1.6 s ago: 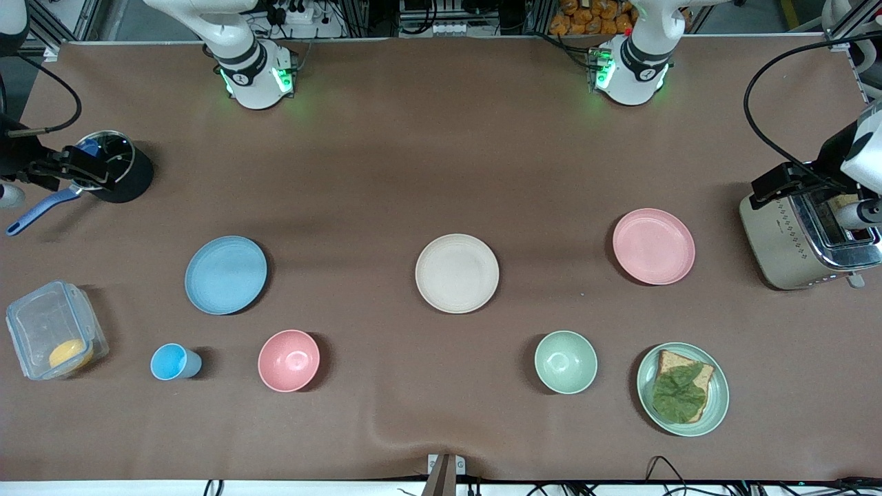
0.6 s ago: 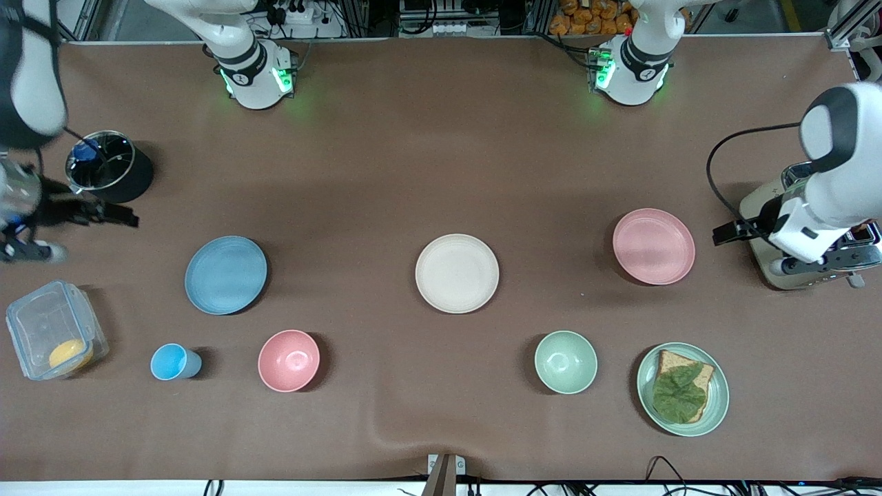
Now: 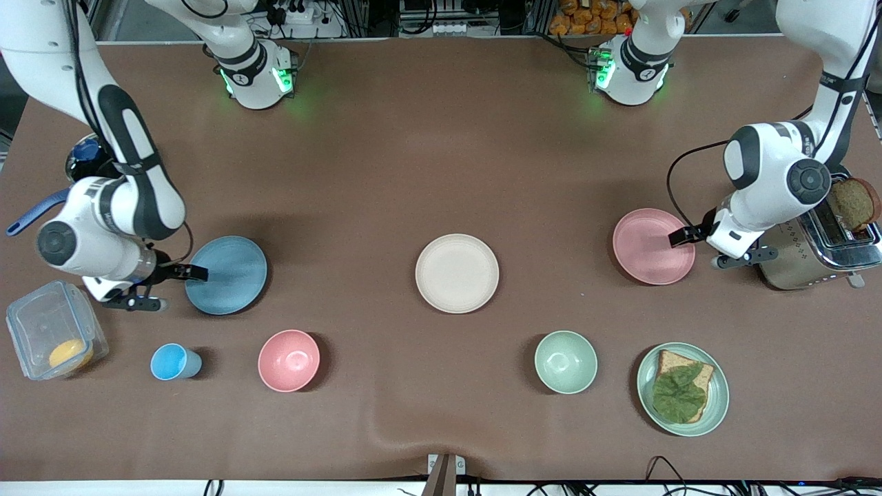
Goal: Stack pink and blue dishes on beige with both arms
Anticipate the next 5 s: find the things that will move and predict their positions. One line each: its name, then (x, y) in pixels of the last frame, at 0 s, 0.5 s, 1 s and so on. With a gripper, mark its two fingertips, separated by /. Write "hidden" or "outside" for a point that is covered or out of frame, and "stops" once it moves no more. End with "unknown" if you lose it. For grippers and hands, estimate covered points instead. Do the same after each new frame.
blue plate: (226, 274) (227, 274) (229, 273) (230, 273) (220, 267) (205, 257) (202, 255) (210, 256) (213, 257) (224, 259) (250, 263)
pink plate: (653, 247) (653, 247) (653, 247) (653, 247) (637, 257) (603, 270) (520, 267) (468, 264) (463, 268) (458, 270) (456, 271)
robot's left gripper: (673, 245)/(708, 238) (671, 247)/(703, 239) (673, 247)/(701, 239) (680, 245)/(693, 241) (678, 251)/(682, 250) (649, 261)/(651, 261) (560, 254)/(562, 253) (504, 249)/(505, 248) (498, 256)/(500, 255) (491, 257)/(492, 257) (487, 263)/(496, 261)
robot's right gripper: (169, 275)/(204, 277) (192, 274)/(208, 275) (198, 274)/(201, 274) (192, 268)/(194, 268) (179, 263)/(182, 263) (158, 252)/(160, 252) (154, 250)/(156, 250) (163, 251)/(166, 251) (166, 251)/(169, 251) (176, 251)/(179, 252) (202, 251)/(204, 251)

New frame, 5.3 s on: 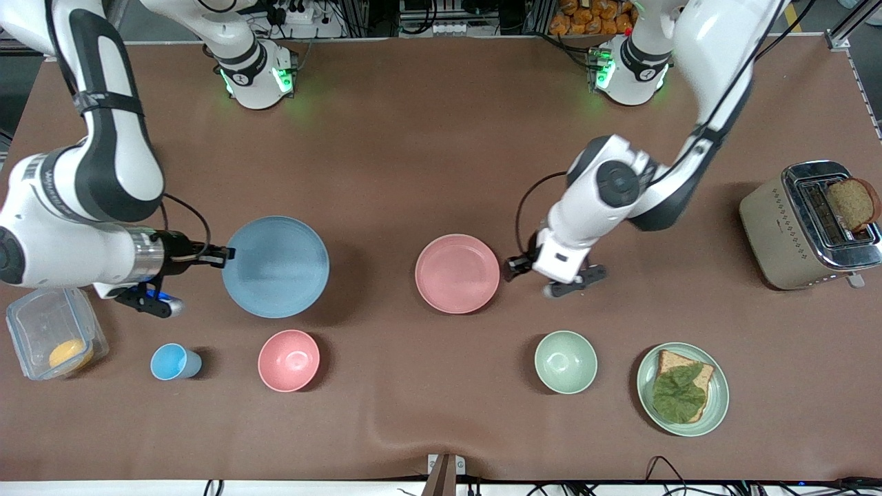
blue plate: (276, 266) (329, 274) (382, 275) (423, 272) (434, 272) (441, 272) (447, 272) (454, 272) stops
robot's left gripper: (507, 278)/(532, 269) (633, 263)/(674, 245) (715, 251)/(763, 234) (725, 228)/(776, 210) (733, 223)/(786, 209) (732, 213)/(785, 200) (728, 212)/(781, 200) (714, 215)/(767, 205) (718, 202)/(773, 192) (722, 198)/(778, 191) (722, 196)/(779, 192)
robot's right gripper: (231, 252)/(233, 252) (286, 259)/(288, 259) (342, 260)/(344, 261) (385, 258)/(387, 259) (396, 259)/(398, 259) (405, 261)/(407, 262) (418, 256)/(420, 256) (388, 266)/(414, 273) (272, 287)/(313, 291) (217, 297)/(260, 299) (146, 303)/(190, 304)

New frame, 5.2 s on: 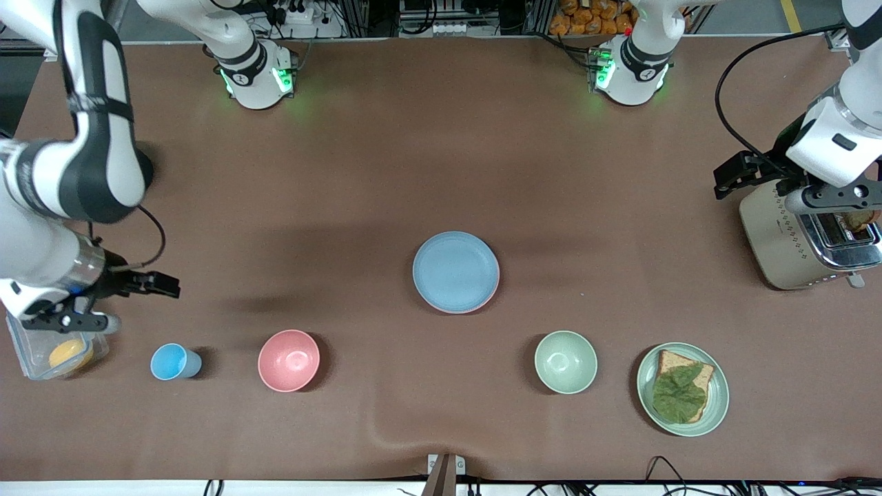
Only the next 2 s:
robot's left gripper: (719, 195)/(775, 192) (719, 195)/(776, 192) (724, 194)/(779, 190) (725, 194)/(781, 190) (737, 195)/(792, 189)
robot's right gripper: (130, 291)/(175, 292) (71, 228)/(123, 227) (49, 204)/(101, 203) stops

